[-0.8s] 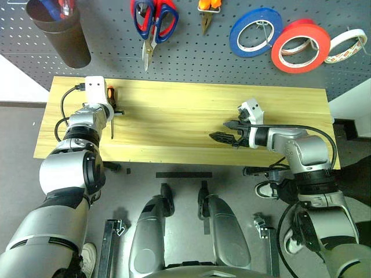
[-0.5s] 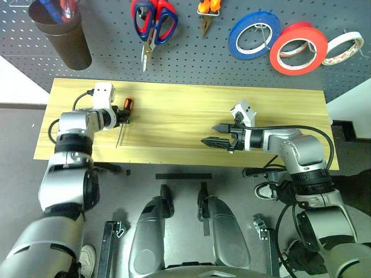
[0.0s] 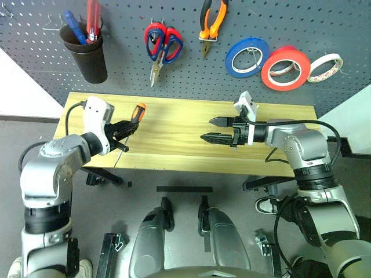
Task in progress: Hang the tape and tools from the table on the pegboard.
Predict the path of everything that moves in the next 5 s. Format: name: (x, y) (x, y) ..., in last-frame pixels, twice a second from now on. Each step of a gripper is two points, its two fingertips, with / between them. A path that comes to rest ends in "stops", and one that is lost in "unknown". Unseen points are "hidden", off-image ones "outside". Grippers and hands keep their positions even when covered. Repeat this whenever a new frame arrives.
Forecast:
orange and black screwdriver: (132, 127) (111, 69) (99, 43) (86, 24) (83, 16) (84, 16) (83, 16) (79, 22) (78, 34) (81, 48) (89, 51)
left gripper: (132, 122)/(138, 126) (108, 69)/(117, 73) (94, 38)/(105, 42) (81, 14)/(91, 18) (77, 4)/(88, 7) (78, 3)/(89, 6) (77, 2)/(89, 5) (71, 5)/(85, 9) (63, 12)/(82, 16) (57, 27)/(87, 40) (69, 72)/(92, 92)
right gripper: (209, 121)/(200, 137) (205, 108)/(197, 125) (205, 107)/(195, 124) (207, 108)/(197, 124) (211, 112)/(200, 126) (217, 117)/(205, 129) (216, 103)/(204, 117) (210, 78)/(200, 99) (210, 77)/(200, 101) (211, 81)/(201, 106) (213, 92)/(205, 112)

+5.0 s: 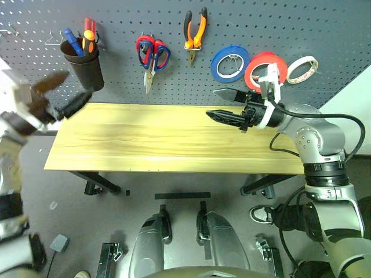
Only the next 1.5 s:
orange and black screwdriver: (89, 51) (108, 61) (105, 66) (109, 65)
left gripper: (69, 72)/(92, 92) (120, 152)/(136, 164) (124, 138)/(141, 149) (119, 137)/(136, 148)
right gripper: (213, 92)/(205, 112) (206, 116)/(200, 138) (213, 118)/(206, 138) (209, 115)/(202, 136)

